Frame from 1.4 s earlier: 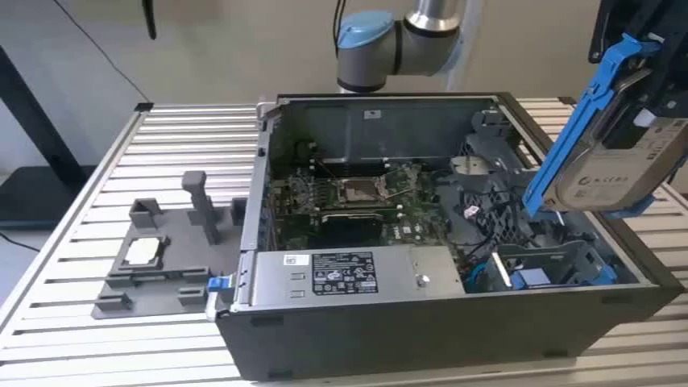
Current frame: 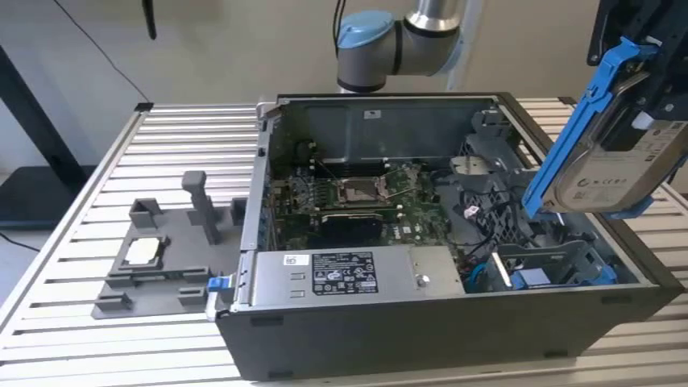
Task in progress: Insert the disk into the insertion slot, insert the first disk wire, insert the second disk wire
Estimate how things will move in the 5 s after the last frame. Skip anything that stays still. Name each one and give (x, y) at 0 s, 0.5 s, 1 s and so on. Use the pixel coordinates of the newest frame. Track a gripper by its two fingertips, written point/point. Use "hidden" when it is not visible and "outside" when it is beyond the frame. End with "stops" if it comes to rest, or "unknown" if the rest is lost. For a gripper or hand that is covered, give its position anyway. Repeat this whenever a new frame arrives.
hard disk in blue caddy: (631, 138) (628, 143) (624, 149) (621, 155) (617, 160) (612, 168) (607, 175) (603, 183) (598, 190) (593, 199) (588, 206)
gripper: (597, 129)/(614, 145) (593, 136)/(610, 152) (589, 142)/(606, 159) (586, 147)/(602, 163) (584, 150)/(600, 167) (581, 155)/(597, 171) (575, 162)/(591, 178) (571, 170)/(586, 186) (567, 177)/(582, 194) (564, 184)/(578, 201) (560, 191)/(574, 208)

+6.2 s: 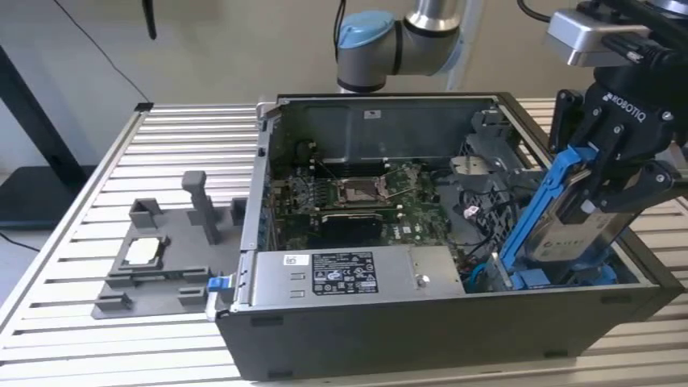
hard disk in blue caddy: (581, 218) (578, 222) (575, 226) (572, 231) (569, 234) (568, 235) (568, 235) (548, 264) (530, 288) stops
gripper: (555, 201)/(568, 218) (555, 203)/(568, 220) (551, 207)/(564, 224) (547, 213)/(559, 230) (544, 216)/(556, 233) (544, 217)/(555, 233) (544, 217)/(555, 233) (542, 213)/(558, 237) stops

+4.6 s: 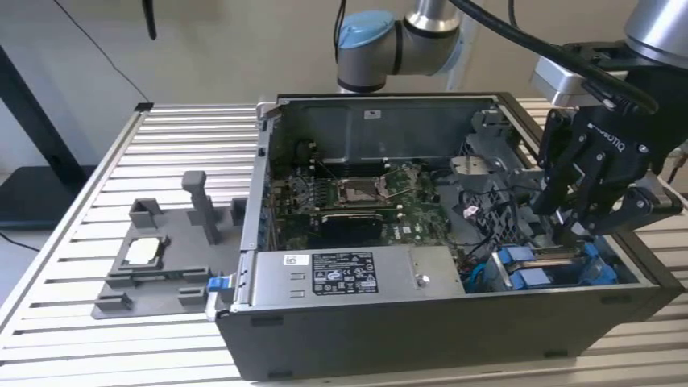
gripper: (541, 210)/(560, 237) (545, 208)/(565, 235) (552, 206)/(572, 233) (558, 201)/(578, 228) (556, 194)/(575, 219) (553, 190)/(572, 214) (553, 193)/(574, 217) (554, 194)/(575, 218) (552, 194)/(573, 217) (552, 190)/(570, 210) (555, 193)/(567, 206)

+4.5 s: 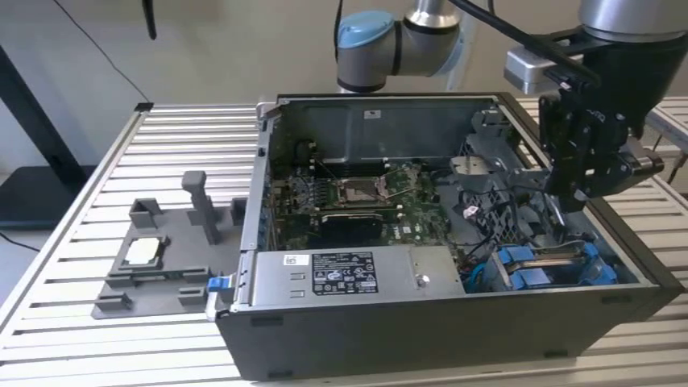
gripper: (552, 190)/(570, 210) (555, 193)/(567, 206) (558, 197)/(563, 203) (559, 197)/(564, 203) (559, 200)/(564, 206) (559, 204)/(564, 210) (558, 208)/(563, 214) (558, 213)/(563, 220) (557, 219)/(562, 225) (555, 224)/(560, 230) (553, 227)/(558, 233)

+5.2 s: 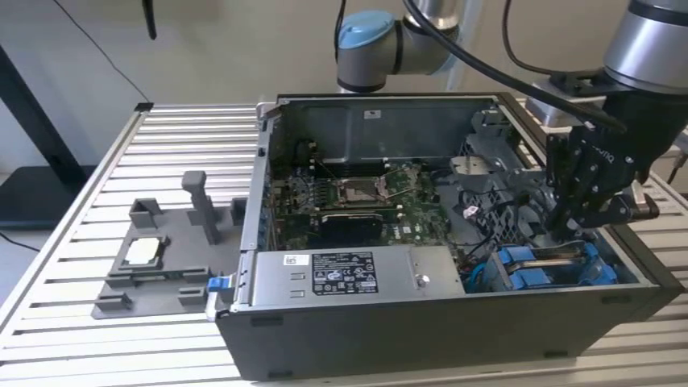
gripper: (553, 228)/(557, 234) (553, 228)/(558, 234) (556, 229)/(560, 235) (558, 233)/(563, 240) (560, 236)/(565, 243) (559, 238)/(564, 245) (557, 237)/(562, 244) (557, 238)/(561, 244) stops

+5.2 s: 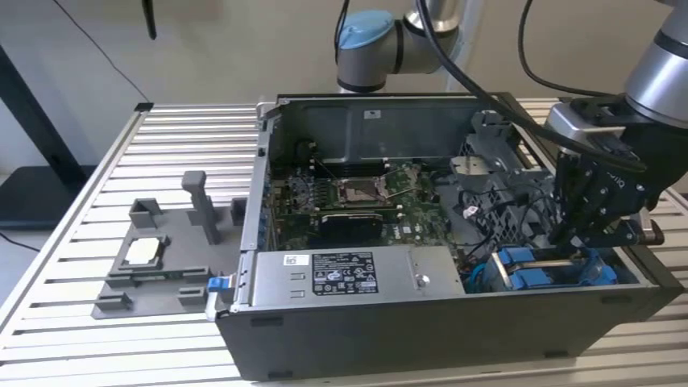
gripper: (555, 243)/(559, 250) (555, 243)/(559, 250) (554, 239)/(562, 251) (561, 230)/(569, 243) (567, 221)/(576, 234) (571, 215)/(580, 228) (572, 212)/(581, 224) (571, 212)/(580, 224) (570, 210)/(579, 223) (564, 207)/(573, 219) (561, 203)/(570, 215)

